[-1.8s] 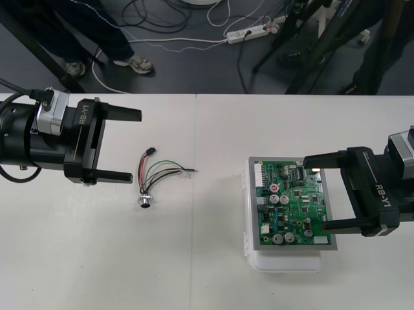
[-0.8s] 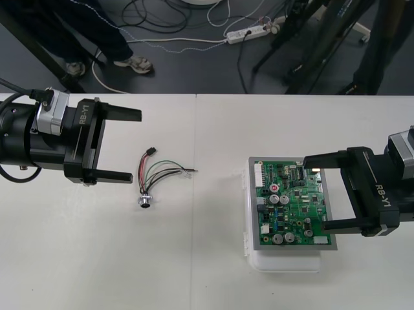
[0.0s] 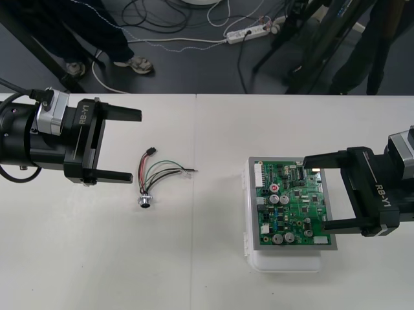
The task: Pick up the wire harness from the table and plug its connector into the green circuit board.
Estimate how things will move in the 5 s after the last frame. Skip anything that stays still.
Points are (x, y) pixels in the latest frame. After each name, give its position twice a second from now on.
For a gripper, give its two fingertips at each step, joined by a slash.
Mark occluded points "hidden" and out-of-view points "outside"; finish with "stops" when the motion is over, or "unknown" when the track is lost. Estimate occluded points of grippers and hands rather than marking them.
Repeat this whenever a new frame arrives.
robot's left gripper: (129, 177)/(139, 123) (129, 177)/(139, 123) (132, 188)/(141, 134) (133, 189)/(141, 137) (115, 191)/(127, 139) (100, 220)/(120, 169) (106, 223)/(113, 177) (118, 222)/(109, 184) (118, 211)/(103, 176) (123, 195)/(106, 165) (129, 207)/(111, 180)
robot's right gripper: (319, 220)/(303, 163) (319, 220)/(303, 163) (319, 220)/(303, 164) (317, 224)/(302, 168) (306, 219)/(295, 160) (274, 221)/(269, 160) (265, 223)/(261, 163) (256, 216)/(256, 158) (249, 221)/(248, 162) (248, 219)/(247, 160) (248, 218)/(247, 159)

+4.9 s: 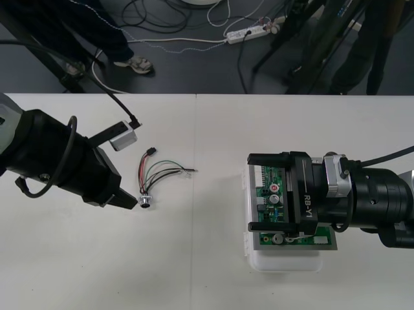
robot's left gripper: (128, 205)/(111, 177) (132, 208)/(113, 181) (142, 208)/(122, 185) (149, 205)/(127, 184) (155, 209)/(132, 189) (153, 211)/(131, 192) (151, 212)/(130, 194) (149, 215)/(128, 197) (147, 213)/(131, 200) (143, 210)/(135, 204) (143, 209)/(136, 202)

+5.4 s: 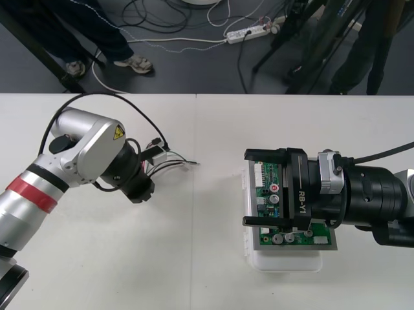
multicolored wire harness: (162, 166) (161, 147) (160, 128) (159, 109) (160, 98) (168, 99) (175, 107) (179, 116) (182, 125) (185, 134) (186, 145)
robot's left gripper: (143, 199)/(136, 192) (151, 179)/(144, 172) (148, 180)/(141, 171) (143, 165)/(135, 155) (142, 158)/(135, 144) (147, 156)/(141, 138) (152, 152)/(147, 132) (154, 143)/(151, 122) (150, 140)/(150, 119) (151, 145)/(151, 126) (152, 149)/(154, 131)
robot's right gripper: (242, 213)/(243, 155) (242, 213)/(243, 155) (242, 212)/(243, 154) (242, 212)/(243, 154) (242, 211)/(244, 153) (244, 208)/(246, 150) (244, 208)/(246, 150) (244, 206)/(246, 148) (245, 204)/(248, 145) (253, 196)/(256, 138) (253, 196)/(257, 138)

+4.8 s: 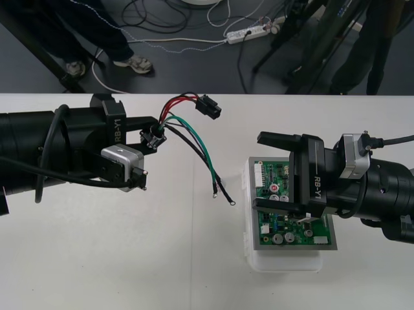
multicolored wire harness: (186, 140) (185, 153) (185, 156) (185, 156) (184, 156) (184, 156) (183, 155) (181, 153) (182, 154) stops
robot's left gripper: (152, 147)/(154, 129) (149, 154)/(153, 137) (149, 157)/(153, 140) (149, 157)/(153, 140) (148, 156)/(152, 140) (147, 156)/(151, 139) (146, 155)/(150, 139) (144, 154)/(147, 138) (144, 155)/(148, 139) stops
robot's right gripper: (253, 196)/(257, 138) (253, 195)/(257, 137) (264, 175)/(270, 121) (266, 179)/(274, 122) (265, 169)/(283, 115) (232, 160)/(264, 113) (204, 168)/(242, 123) (198, 162)/(240, 120) (196, 154)/(237, 115) (192, 139)/(234, 104) (192, 138)/(234, 103)

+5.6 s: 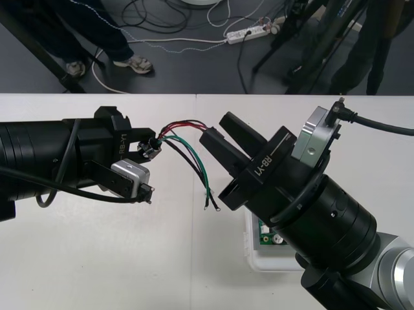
multicolored wire harness: (184, 155) (199, 151) (213, 147) (204, 149) (202, 160) (213, 164) (223, 160) (231, 155) (232, 153) (227, 161) (226, 162)
robot's left gripper: (146, 156)/(150, 140) (146, 156)/(150, 140) (144, 166)/(153, 129) (143, 170)/(154, 123) (143, 170)/(154, 123) (143, 169)/(152, 120) (142, 174)/(145, 117) (146, 177)/(144, 113) (156, 183)/(147, 118) (153, 185)/(150, 118) (167, 177)/(167, 111)
robot's right gripper: (206, 128)/(219, 116) (210, 125)/(215, 121) (210, 125)/(215, 121) (210, 126)/(215, 122) (208, 137)/(212, 132) (221, 140)/(223, 134) (233, 152)/(234, 144) (239, 135)/(239, 127) (240, 130)/(240, 122) (242, 140)/(242, 132) (239, 141)/(239, 133)

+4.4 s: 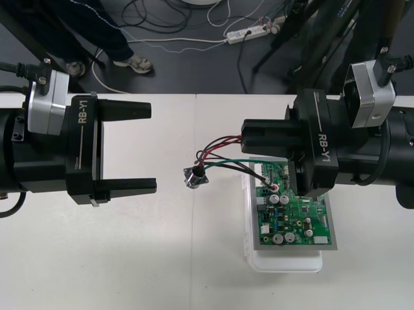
robot's left gripper: (153, 184)/(150, 119) (162, 176)/(162, 111) (185, 183)/(186, 116) (197, 180)/(197, 114) (201, 184)/(202, 116) (207, 183)/(209, 118) (217, 184)/(218, 118) (223, 184)/(223, 118) (226, 187)/(227, 121) (231, 163)/(231, 138) (232, 161)/(232, 137)

